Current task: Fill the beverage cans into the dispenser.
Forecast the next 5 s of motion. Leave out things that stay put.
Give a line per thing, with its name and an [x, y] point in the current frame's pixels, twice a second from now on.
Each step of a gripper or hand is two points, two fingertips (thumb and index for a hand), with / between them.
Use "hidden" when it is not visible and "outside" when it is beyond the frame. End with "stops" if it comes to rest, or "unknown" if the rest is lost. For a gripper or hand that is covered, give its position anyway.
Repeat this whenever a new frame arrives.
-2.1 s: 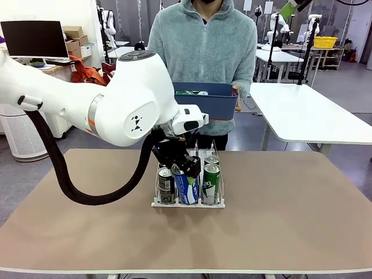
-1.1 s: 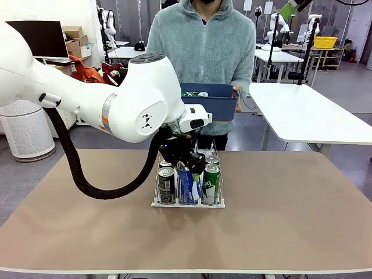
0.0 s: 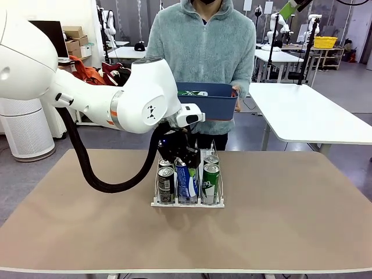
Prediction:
robot's left gripper: [194, 176]/[180, 171] [190, 171]/[177, 167] [192, 168]/[179, 164] [192, 176]/[179, 172] [193, 182]/[180, 177] [195, 181]/[177, 175] [199, 170]/[177, 164] [199, 169]/[177, 162] [199, 170]/[177, 163] [199, 160]/[179, 155] [157, 110]/[139, 108]

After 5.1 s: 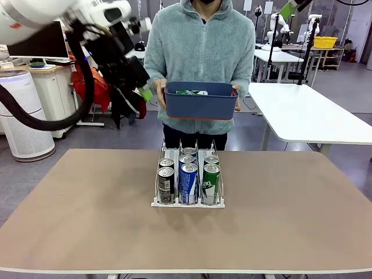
green soda can: [191, 95] [191, 95] [192, 94] [192, 94] [193, 93] [196, 92] [200, 85] [211, 62] [245, 41] [259, 48] [256, 61]
blue plastic bin: [201, 101] [202, 101] [202, 97] [202, 97] [204, 96] [206, 94] [205, 96] [201, 96] [186, 94] [173, 96] [171, 97]
black beverage can: hidden hidden hidden hidden hidden hidden hidden [191, 90] [181, 90] [171, 92] [168, 93]
hand on the left: [164, 87]/[166, 108] [165, 87]/[166, 109] [167, 81]/[155, 93] [181, 87]/[190, 88] [177, 82]/[172, 103] [176, 82]/[170, 105] [175, 85]/[170, 106] [173, 85]/[166, 106] [161, 83]/[152, 102] [150, 85]/[139, 102] [147, 86]/[136, 103]
hand on the right: [233, 87]/[237, 110] [233, 87]/[237, 110] [232, 85]/[237, 108] [231, 83]/[237, 108] [234, 82]/[239, 106] [214, 83]/[212, 92] [204, 77]/[200, 85] [216, 60]/[209, 70] [240, 44]/[241, 50] [247, 50]/[257, 58] [245, 61]/[255, 72]
robot's left gripper: [151, 102]/[133, 100] [135, 85]/[118, 80] [135, 86]/[119, 80] [137, 74]/[121, 69] [133, 55]/[117, 50] [131, 52]/[114, 47] stops

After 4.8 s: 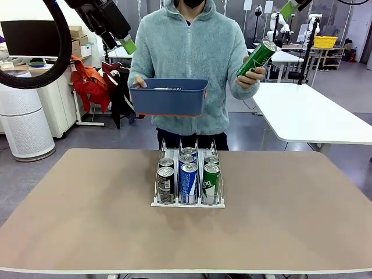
green soda can: [256, 59] [256, 65] [258, 67] [259, 65] [260, 64] [262, 64] [264, 65] stops
blue plastic bin: [169, 97] [173, 96] [178, 97] [182, 97] [185, 97] [188, 97] stops
black beverage can: [167, 94] [171, 93] [176, 93] [179, 93] [180, 93] stops
hand on the left: [145, 87]/[134, 103] [149, 85]/[138, 103] [154, 86]/[143, 103] [157, 87]/[146, 104] [159, 86]/[149, 105] [161, 86]/[152, 105] stops
hand on the right: [245, 59]/[256, 69] [245, 64]/[255, 75] [246, 66]/[256, 79] [248, 64]/[258, 77] [249, 63]/[258, 76] [250, 63]/[260, 75] stops
robot's right gripper: [294, 10]/[280, 17] [294, 10]/[280, 17] [294, 10]/[280, 17] [294, 10]/[280, 17] [295, 20]/[280, 25] [289, 38]/[274, 42] [285, 48]/[270, 50] [280, 56]/[266, 57] [274, 63]/[260, 64] [268, 67]/[260, 67] [269, 65]/[261, 66]

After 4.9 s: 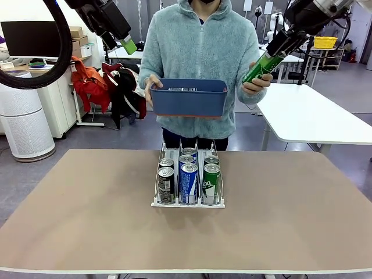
green soda can: [264, 67] [264, 66] [263, 66] [263, 66] [263, 66] [263, 66] [263, 67] [263, 68] [265, 73] [282, 94] [298, 114]
blue plastic bin: [189, 98] [189, 98] [189, 98] [190, 98] [190, 98] [190, 98] [189, 98] [187, 99] [187, 99] [194, 97] [201, 95]
black beverage can: [183, 94] [183, 94] [183, 94] [183, 94] [183, 94] [183, 94] [182, 94] [180, 95] [180, 95] [186, 93] [192, 92]
hand on the left: [162, 86]/[153, 106] [162, 86]/[153, 106] [163, 86]/[153, 106] [163, 86]/[154, 106] [163, 86]/[155, 106] [163, 86]/[155, 106] [162, 87]/[153, 107] [159, 89]/[152, 109] [159, 89]/[151, 110] [165, 86]/[158, 108] [172, 84]/[164, 105]
hand on the right: [251, 65]/[262, 77] [251, 63]/[262, 76] [251, 63]/[262, 76] [251, 63]/[262, 76] [251, 63]/[262, 76] [251, 63]/[262, 76] [257, 64]/[270, 80] [268, 66]/[285, 88] [273, 69]/[292, 96] [253, 74]/[264, 102] [233, 80]/[237, 108]
robot's right gripper: [265, 67]/[263, 67] [270, 65]/[261, 65] [269, 65]/[260, 65] [269, 65]/[260, 65] [269, 65]/[260, 65] [269, 65]/[260, 65] [269, 65]/[260, 65] [269, 65]/[260, 66] [269, 65]/[260, 66] [280, 64]/[267, 62] [306, 109]/[290, 106]

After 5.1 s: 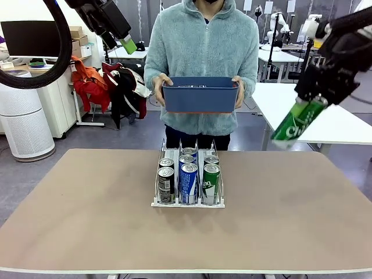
green soda can: [299, 121] [286, 159] [274, 166] [257, 175] [236, 187] [228, 188] [224, 187] [220, 185] [216, 180] [216, 175] [214, 179]
green soda can: [211, 184] [211, 184] [211, 184] [211, 184] [211, 184] [211, 184] [211, 184] [211, 183] [210, 178] [209, 172] [209, 173]
green soda can: [211, 175] [211, 175] [211, 175] [211, 175] [211, 175] [211, 175] [211, 175] [211, 175] [210, 170] [209, 165] [209, 166]
robot's right gripper: [307, 121]/[291, 118] [291, 161]/[277, 159] [285, 163]/[272, 161] [264, 170]/[252, 172] [241, 186]/[228, 192] [237, 185]/[225, 192] [232, 181]/[220, 188] [225, 181]/[213, 188] [221, 177]/[208, 182] [222, 170]/[210, 176] [217, 179]/[206, 184]

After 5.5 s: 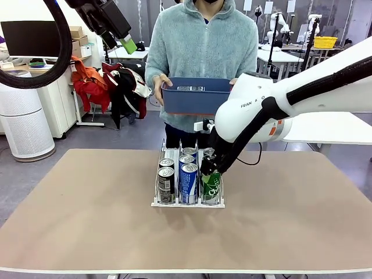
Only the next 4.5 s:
black beverage can: [191, 92] [191, 92] [191, 92] [191, 92] [190, 92] [190, 92] hidden hidden hidden [189, 78]
hand on the left: [171, 85]/[163, 105] [171, 85]/[163, 105] [171, 84]/[163, 105] [171, 84]/[163, 105] [171, 85]/[163, 105] [171, 84]/[163, 105] [184, 86]/[186, 95] [193, 88]/[202, 87] [191, 85]/[198, 86] [187, 78]/[192, 81]
robot's right gripper: [218, 177]/[202, 184] [220, 164]/[201, 171] [221, 159]/[202, 166] [220, 158]/[202, 165] [240, 106]/[226, 111] [263, 59]/[247, 60] [283, 25]/[266, 22] [303, 9]/[284, 5] stops

